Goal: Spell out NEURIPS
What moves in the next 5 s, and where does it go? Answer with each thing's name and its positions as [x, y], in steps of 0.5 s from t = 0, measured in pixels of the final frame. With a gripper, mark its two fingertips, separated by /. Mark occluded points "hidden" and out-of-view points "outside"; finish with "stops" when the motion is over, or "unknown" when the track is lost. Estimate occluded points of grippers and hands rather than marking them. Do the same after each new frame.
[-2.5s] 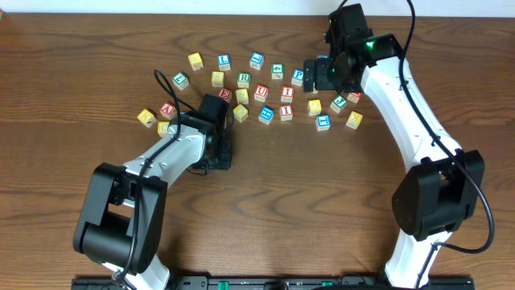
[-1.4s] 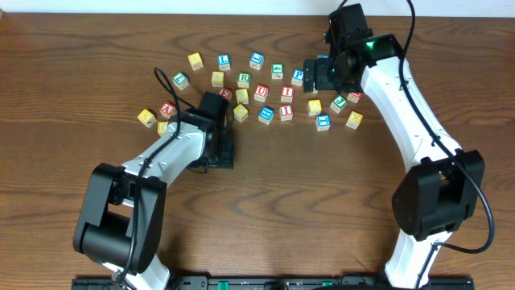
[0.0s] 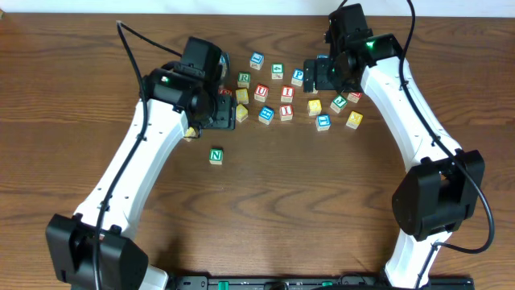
robot's left gripper: [201, 114]/[230, 116] [188, 107]/[217, 108] [188, 108]/[217, 108] [188, 108]/[217, 108] [188, 108]/[217, 108] [189, 103]/[218, 104] [192, 102]/[221, 102] [193, 99]/[222, 100] [195, 90]/[223, 91] [195, 85]/[224, 86] [198, 91]/[226, 91]

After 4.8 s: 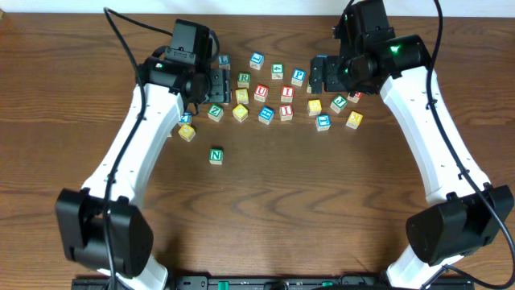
robot's left gripper: [197, 88]/[225, 89] [198, 90]/[226, 91] [198, 91]/[226, 92] [198, 92]/[226, 93] [196, 86]/[224, 90] [201, 81]/[228, 86] [207, 87]/[231, 92] [207, 88]/[231, 94] [207, 88]/[230, 95] [207, 88]/[230, 95] [208, 82]/[231, 89]

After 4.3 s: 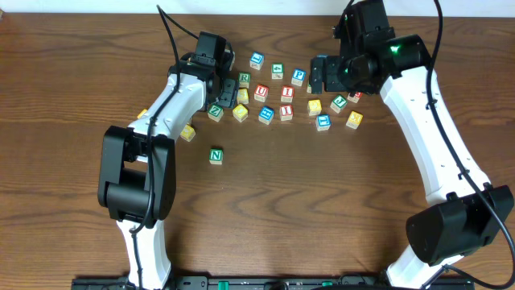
robot's left gripper: [207, 88]/[230, 95] [208, 84]/[231, 91] [210, 86]/[231, 92] [211, 91]/[232, 97] [212, 90]/[231, 96] [212, 91]/[231, 96] [214, 91]/[230, 95] [216, 93]/[227, 95] [214, 81]/[226, 83] [212, 91]/[227, 93] [214, 92]/[226, 94]

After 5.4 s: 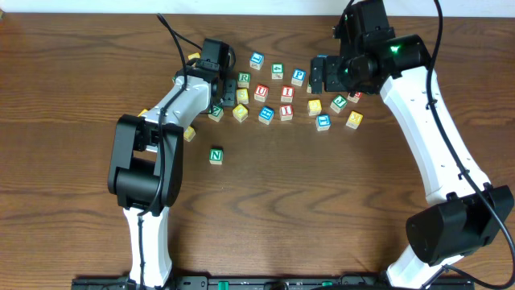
robot's left gripper: [215, 93]/[224, 94] [209, 75]/[219, 77] [218, 109]/[229, 111] [234, 142]/[244, 144] [232, 151]/[242, 153] [229, 153]/[239, 155] [229, 154]/[239, 155] [226, 155]/[242, 157] [226, 155]/[241, 157] [228, 144]/[242, 146] [243, 154]/[255, 156]

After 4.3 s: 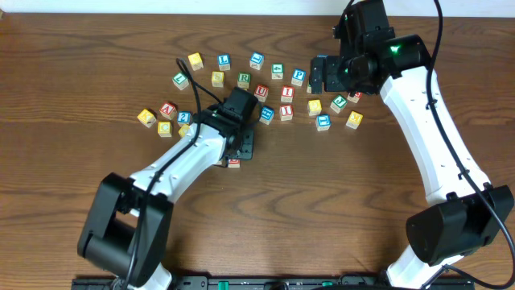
robot's left gripper: [229, 146]/[242, 147] [239, 149]/[250, 151] [242, 158]/[253, 160] [244, 157]/[255, 160] [246, 160]/[256, 165] [245, 162]/[254, 168] [245, 165]/[254, 171] [243, 165]/[252, 171] [240, 161]/[249, 167] [248, 149]/[259, 152] [243, 149]/[254, 150]

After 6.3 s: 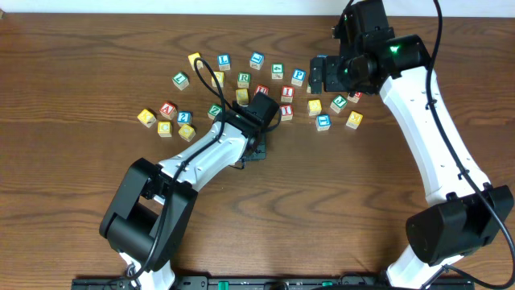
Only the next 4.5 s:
robot's left gripper: [238, 149]/[249, 150] [237, 150]/[248, 151] [237, 150]/[248, 151] [237, 151]/[248, 151] [237, 151]/[248, 152] [237, 151]/[248, 152] [231, 143]/[245, 143] [212, 132]/[231, 131] [201, 109]/[222, 107] [195, 74]/[216, 73]

